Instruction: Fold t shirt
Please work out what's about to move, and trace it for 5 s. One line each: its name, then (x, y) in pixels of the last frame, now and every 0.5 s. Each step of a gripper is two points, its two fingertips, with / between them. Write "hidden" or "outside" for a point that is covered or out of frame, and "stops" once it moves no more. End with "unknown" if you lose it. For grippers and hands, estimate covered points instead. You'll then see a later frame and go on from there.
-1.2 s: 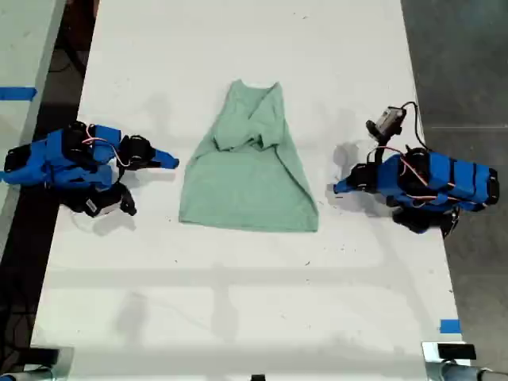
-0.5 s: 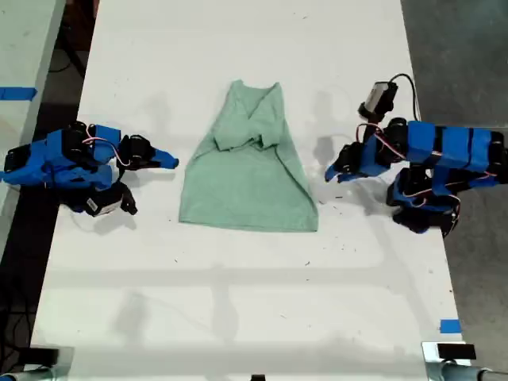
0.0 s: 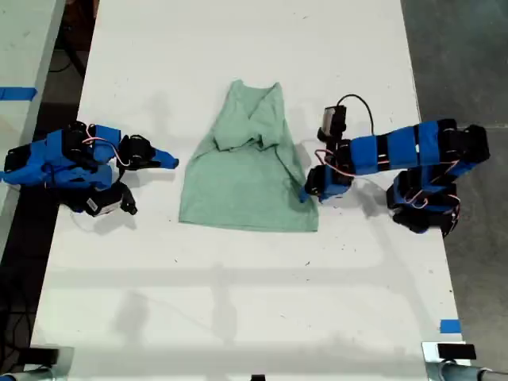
robot's right gripper: (318, 198)/(306, 196) (325, 194)/(320, 193) (324, 196)/(315, 195) (323, 196)/(321, 195) (298, 179)/(296, 179) (266, 189)/(264, 189) (274, 178)/(260, 179) (334, 189)/(332, 189) (342, 203)/(341, 203) stops

